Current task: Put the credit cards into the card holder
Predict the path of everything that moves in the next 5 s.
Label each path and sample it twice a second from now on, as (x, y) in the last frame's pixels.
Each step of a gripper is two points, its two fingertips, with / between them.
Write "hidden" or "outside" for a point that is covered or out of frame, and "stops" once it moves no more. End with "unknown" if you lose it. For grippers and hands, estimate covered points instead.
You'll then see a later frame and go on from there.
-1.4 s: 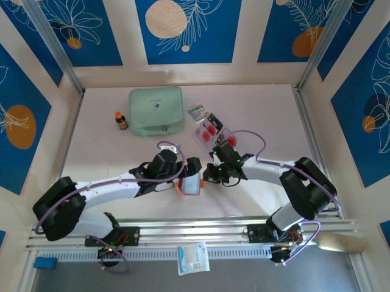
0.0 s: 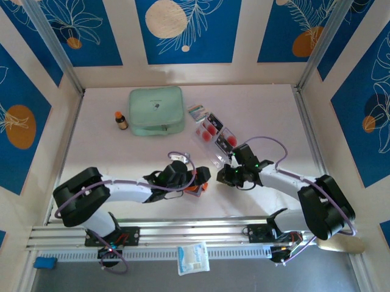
orange card holder wallet: (195, 184) (192, 183) (189, 182) (186, 181) stops
robot's left gripper: (192, 176)/(208, 172) (186, 175)/(203, 171) (182, 174)/(199, 170) (184, 177)/(201, 173) (176, 168)/(194, 164) (149, 160)/(168, 154) (152, 170)/(172, 168) (161, 177)/(181, 178) (157, 178)/(178, 180) stops
robot's right gripper: (218, 179)/(220, 180) (206, 181)/(206, 182) (198, 175)/(198, 175) (211, 176)/(212, 176) (206, 177)/(206, 178) (184, 176)/(184, 176) (190, 184)/(191, 184) (190, 183)/(191, 183) (198, 176)/(201, 176) (194, 174)/(197, 174) (193, 176)/(199, 177)

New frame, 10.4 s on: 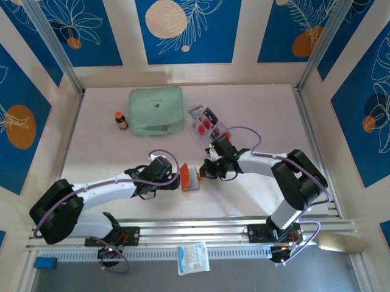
robot's left gripper: (154, 179)/(175, 180) (155, 178)/(176, 179) (159, 174)/(180, 175) (160, 176)/(181, 178) (160, 176)/(181, 178) (161, 174)/(182, 176) (166, 169)/(187, 172) (164, 171)/(184, 175) stops
robot's right gripper: (201, 175)/(201, 175) (197, 170)/(197, 170) (195, 170)/(199, 172) (200, 170)/(203, 171) (193, 176)/(195, 177) (196, 183)/(196, 183) (195, 183)/(196, 183) (199, 167)/(205, 168) (196, 173)/(204, 173) (201, 174)/(203, 173) (201, 173)/(205, 173)

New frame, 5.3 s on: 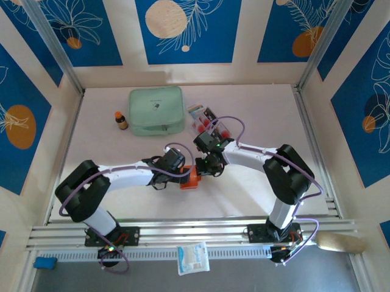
robot's right gripper: (201, 173)/(205, 172) (201, 172)/(205, 172) (202, 171)/(203, 171) (198, 172)/(198, 172) stops

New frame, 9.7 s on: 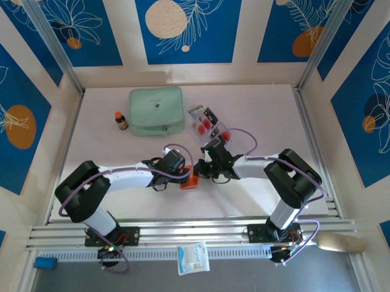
robot's left gripper: (164, 172)/(184, 175) (164, 172)/(184, 175) (164, 172)/(184, 175) (163, 173)/(184, 175) (162, 178)/(183, 180) (162, 178)/(182, 180) (161, 178)/(182, 180) (159, 179)/(180, 179) (152, 183)/(173, 180) (152, 177)/(172, 173) (142, 151)/(164, 149)
robot's right gripper: (195, 173)/(195, 173) (195, 174)/(195, 174) (195, 175)/(195, 175) (195, 175)/(195, 175) (193, 178)/(193, 178) (192, 179)/(193, 179) (192, 180)/(193, 180) (191, 181)/(191, 181) (188, 181)/(188, 181) (194, 169)/(207, 168) (236, 136)/(256, 144)

